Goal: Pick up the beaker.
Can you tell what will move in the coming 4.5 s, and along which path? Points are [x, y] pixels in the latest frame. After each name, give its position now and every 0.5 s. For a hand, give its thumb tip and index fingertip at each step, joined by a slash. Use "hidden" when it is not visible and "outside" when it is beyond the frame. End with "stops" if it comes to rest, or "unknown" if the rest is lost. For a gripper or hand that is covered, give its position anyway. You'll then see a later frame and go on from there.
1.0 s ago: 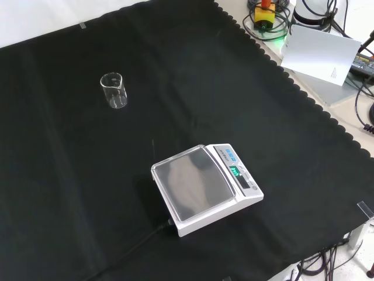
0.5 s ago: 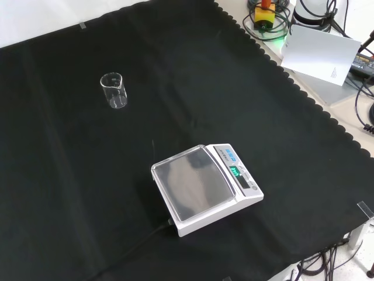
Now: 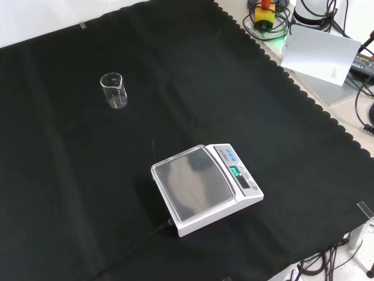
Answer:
white five-fingered robot hand: outside outside [173, 33]/[115, 16] [158, 48]/[103, 33] [142, 70]/[91, 56] [126, 83]/[77, 70] [125, 94]/[79, 83] [128, 100]/[82, 91] [125, 98]/[98, 93] [123, 97]/[97, 90]

